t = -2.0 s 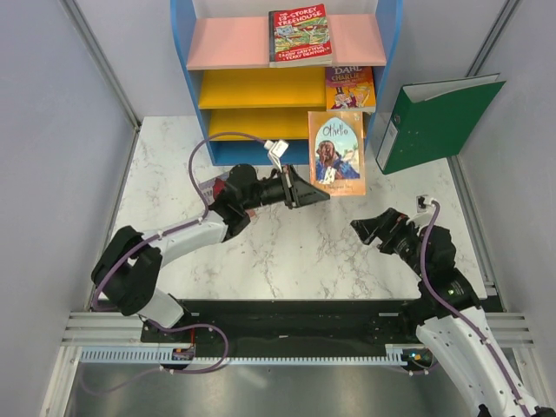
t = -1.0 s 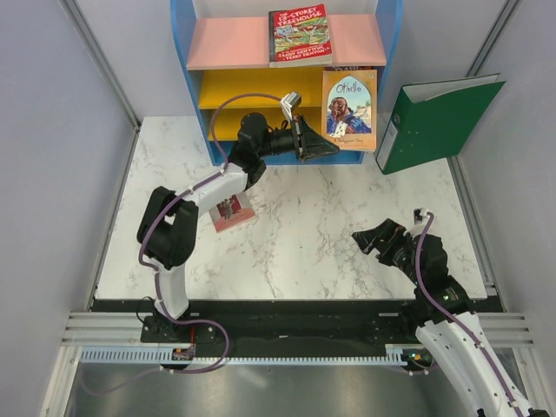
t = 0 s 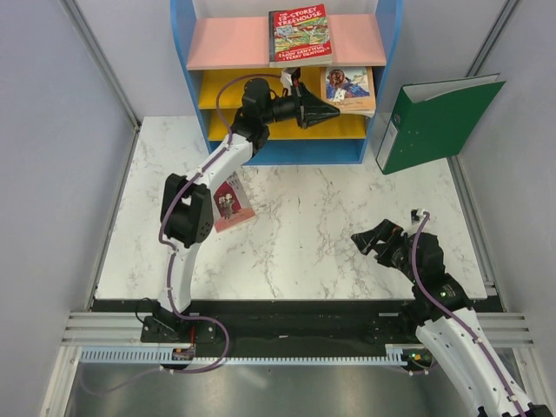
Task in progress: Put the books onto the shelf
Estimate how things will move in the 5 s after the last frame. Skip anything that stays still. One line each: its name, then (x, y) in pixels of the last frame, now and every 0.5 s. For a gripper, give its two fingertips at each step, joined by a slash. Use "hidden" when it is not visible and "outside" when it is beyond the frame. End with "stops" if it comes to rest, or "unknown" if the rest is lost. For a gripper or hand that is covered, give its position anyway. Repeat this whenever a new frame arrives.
robot's left gripper: (339, 112)/(339, 112) (342, 108)/(342, 108) (341, 113)/(343, 102) (337, 126)/(339, 114) (327, 138)/(331, 129) (325, 131)/(329, 123) (327, 127)/(330, 119) (328, 116)/(328, 116) (333, 108)/(333, 108) (335, 112)/(336, 110) (331, 117)/(334, 105)

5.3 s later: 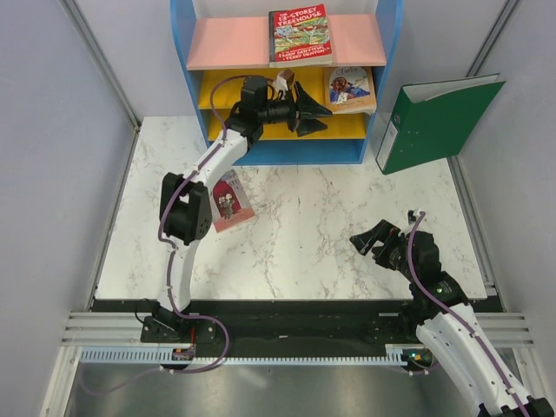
pink book with red curtain cover: (227, 201) (227, 201) (227, 201) (227, 201) (228, 200) (229, 200) (237, 199) (246, 198) (249, 196) (250, 194) (257, 187)
robot's left gripper: (326, 126)/(331, 114) (289, 190)/(299, 182) (231, 242)/(243, 230) (200, 217)/(210, 203) (206, 210)/(215, 197) (212, 209)/(220, 197) (213, 224)/(221, 212) (229, 231)/(235, 221) (236, 229)/(242, 221) (239, 225)/(242, 220) (241, 220)/(241, 220)
robot's right gripper: (351, 238)/(371, 249) (345, 239)/(364, 248) (321, 225)/(341, 233) (294, 206)/(314, 212) (258, 208)/(279, 210) (240, 208)/(247, 209) (257, 213)/(258, 213) (260, 213)/(261, 213) (259, 209)/(260, 210) (257, 208)/(258, 208) (260, 206)/(262, 207)

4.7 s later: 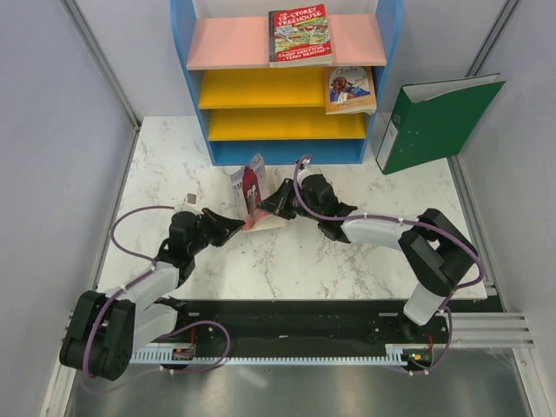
pink book with red curtain cover: (252, 194) (262, 181) (271, 169) (281, 157) (304, 136) (327, 115) (340, 105) (344, 109) (345, 117) (346, 93) (356, 76)
robot's left gripper: (243, 222)/(243, 222) (241, 209)/(241, 209) (249, 176)/(249, 176) (257, 173)/(257, 173) (273, 146)/(273, 146) (291, 127)/(291, 127) (309, 118)/(309, 118) (313, 129)/(313, 129) (313, 134)/(313, 134) (317, 111)/(317, 111) (334, 90)/(334, 90)
robot's right gripper: (259, 206)/(259, 206) (259, 209)/(267, 211) (277, 213)/(292, 216) (296, 221)/(311, 225) (313, 226)/(329, 229) (313, 230)/(330, 234) stops

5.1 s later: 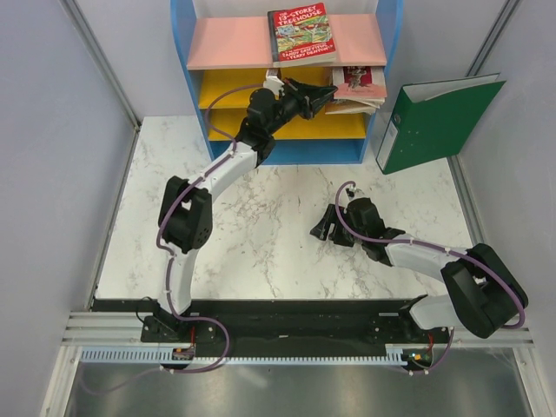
pink book with red curtain cover: (357, 75) (356, 72) (353, 75) (350, 77) (344, 79) stops
robot's left gripper: (337, 89)/(337, 89) (337, 88)/(337, 88) (334, 98)/(334, 95) (332, 100)/(333, 89) (318, 103)/(321, 92) (322, 105)/(325, 93) (328, 104)/(331, 94) (319, 113)/(324, 102) (313, 105)/(313, 105) (315, 103)/(315, 103) (322, 104)/(322, 104)

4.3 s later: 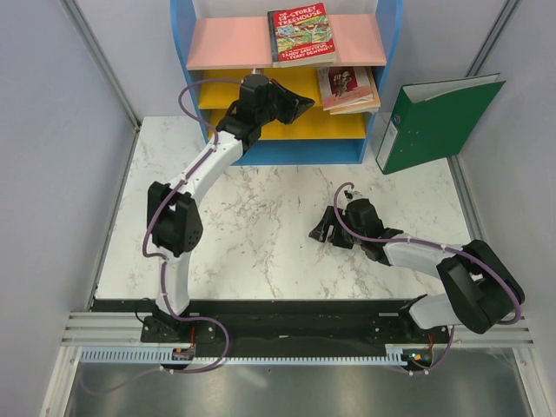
robot's left gripper: (313, 102)/(313, 102) (321, 107)/(321, 107) (318, 114)/(318, 114) (310, 118)/(311, 117) (309, 110)/(318, 104) (315, 109)/(325, 101) (322, 109)/(330, 101) (327, 104)/(328, 104) (332, 102)/(332, 102) (333, 105)/(338, 100) (323, 111)/(331, 103)

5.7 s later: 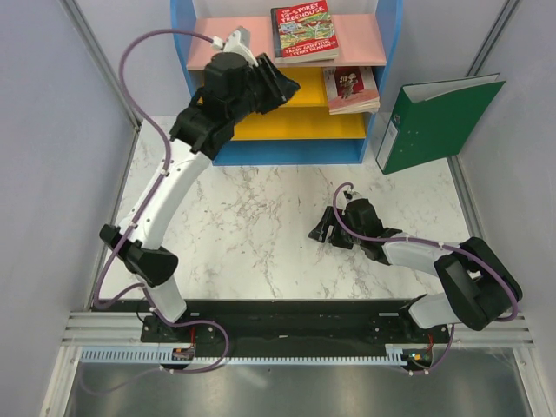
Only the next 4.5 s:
robot's left gripper: (288, 90)/(297, 85) (286, 65)/(289, 64) (294, 68)/(294, 68) (290, 63)/(290, 63) (286, 56)/(286, 56) (297, 65)/(297, 65) (261, 129)/(261, 128) (233, 221)/(247, 216) (227, 227)/(252, 221) unknown
robot's right gripper: (311, 235)/(328, 239) (311, 235)/(328, 239) (311, 235)/(328, 239) (311, 235)/(328, 239) (311, 235)/(328, 239) (311, 235)/(328, 239) (310, 235)/(328, 239) (317, 221)/(339, 225) (358, 206)/(385, 211) unknown

